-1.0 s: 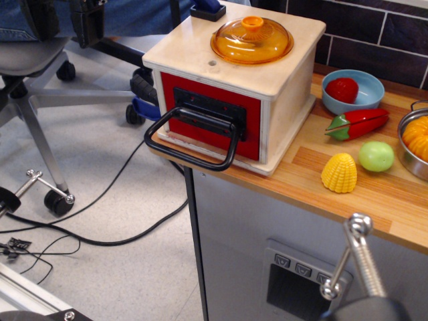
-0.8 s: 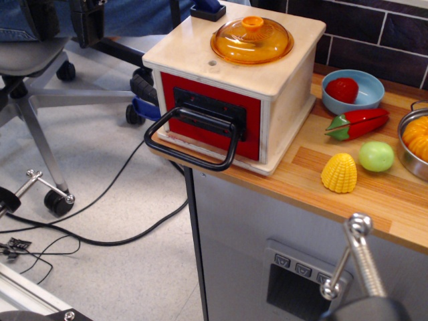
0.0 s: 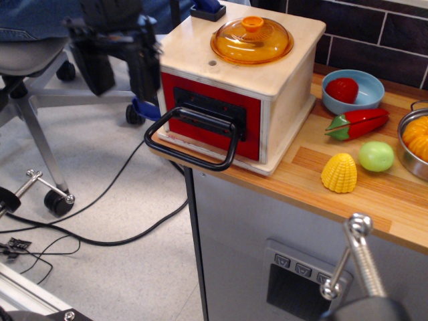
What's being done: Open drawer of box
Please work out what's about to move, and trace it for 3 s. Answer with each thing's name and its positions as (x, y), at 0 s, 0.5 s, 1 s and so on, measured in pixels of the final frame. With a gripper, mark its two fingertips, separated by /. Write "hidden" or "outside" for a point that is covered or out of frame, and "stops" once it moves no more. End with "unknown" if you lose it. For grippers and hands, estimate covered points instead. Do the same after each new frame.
red-fronted wooden drawer with black handle: (229, 92) (229, 92) (229, 92) (227, 94) (217, 105) (199, 129) (187, 145)
red bottle with white label: hidden hidden hidden hidden (227, 94) (209, 116) (198, 131)
black robot gripper: (101, 93)/(146, 98) (157, 119)/(203, 129) (177, 132)/(223, 145) (168, 141)/(213, 156) (152, 169)/(197, 185) (127, 196)/(174, 215) (110, 216)/(158, 237)

